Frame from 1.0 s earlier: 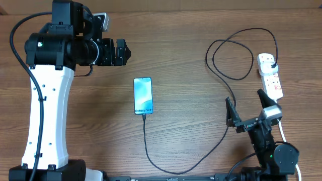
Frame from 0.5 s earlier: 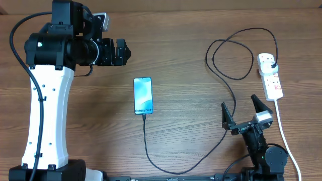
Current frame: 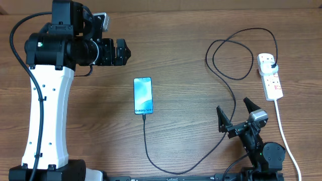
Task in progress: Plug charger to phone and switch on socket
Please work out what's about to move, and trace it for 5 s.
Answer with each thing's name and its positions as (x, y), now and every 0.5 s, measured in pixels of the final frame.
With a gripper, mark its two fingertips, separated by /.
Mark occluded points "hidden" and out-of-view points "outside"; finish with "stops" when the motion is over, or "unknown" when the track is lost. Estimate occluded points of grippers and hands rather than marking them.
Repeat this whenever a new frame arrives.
robot's left gripper: (103, 55)/(129, 54) (103, 55)/(129, 54) (101, 55)/(128, 54) (88, 46)/(119, 49) (91, 75)/(121, 82) (93, 95)/(122, 103) (91, 100)/(119, 106) (92, 103)/(120, 109) stops

